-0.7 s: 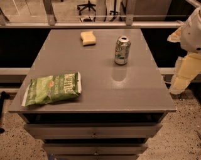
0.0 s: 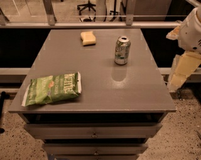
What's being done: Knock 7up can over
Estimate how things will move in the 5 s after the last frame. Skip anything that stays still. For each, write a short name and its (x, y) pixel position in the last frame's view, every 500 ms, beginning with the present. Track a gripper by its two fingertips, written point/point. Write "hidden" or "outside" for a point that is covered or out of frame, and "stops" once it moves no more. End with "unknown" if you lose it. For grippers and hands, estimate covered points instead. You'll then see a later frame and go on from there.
silver and green 7up can: (122, 51) (122, 51) (122, 51) (122, 51) (122, 51) (119, 51) (111, 53) (101, 58) (94, 69) (105, 73) (113, 75)
robot gripper: (170, 90)/(167, 37) (156, 74)/(159, 30) (144, 66)/(150, 29) (135, 65)/(142, 32) (127, 67)/(135, 39) (119, 70)/(124, 43) (109, 76)/(113, 48) (101, 77)/(102, 49) (95, 77)/(94, 47) (96, 77)/(94, 46) (105, 76)/(104, 46)

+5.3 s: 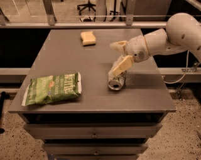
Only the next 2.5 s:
silver and green 7up can: (118, 76) (122, 76) (124, 77) stops
robot gripper: (110, 76)/(110, 46) (118, 74)/(118, 44) (123, 74)/(123, 44) (125, 74)/(125, 43) (127, 74)/(127, 42) (128, 74)/(129, 42)

